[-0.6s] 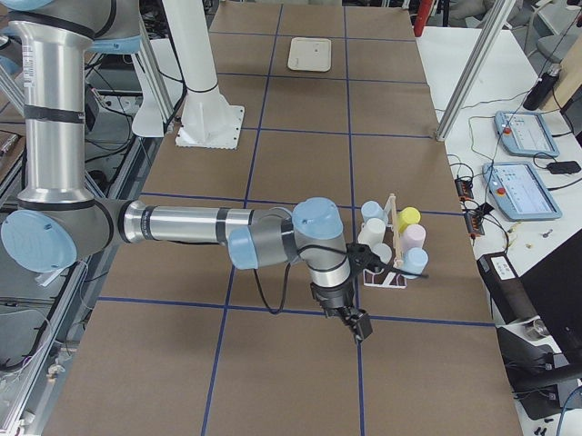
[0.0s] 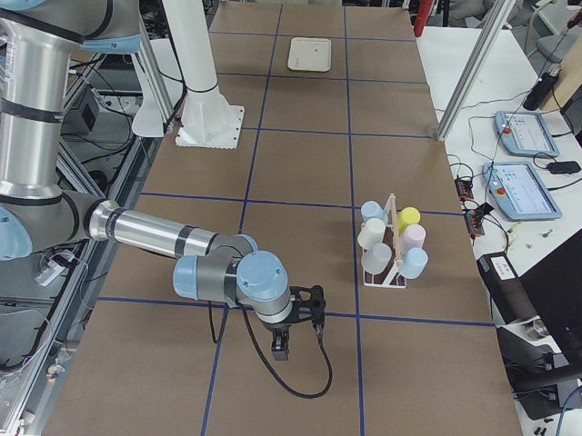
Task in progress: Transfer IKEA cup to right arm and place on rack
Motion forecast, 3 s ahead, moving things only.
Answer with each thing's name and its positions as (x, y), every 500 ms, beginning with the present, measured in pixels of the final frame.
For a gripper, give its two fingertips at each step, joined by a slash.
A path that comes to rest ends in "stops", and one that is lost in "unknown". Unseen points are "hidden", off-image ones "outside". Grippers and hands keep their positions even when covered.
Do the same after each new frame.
robot's right gripper: (287, 313)/(287, 349) (280, 288)/(278, 322) (276, 281)/(274, 314) stops

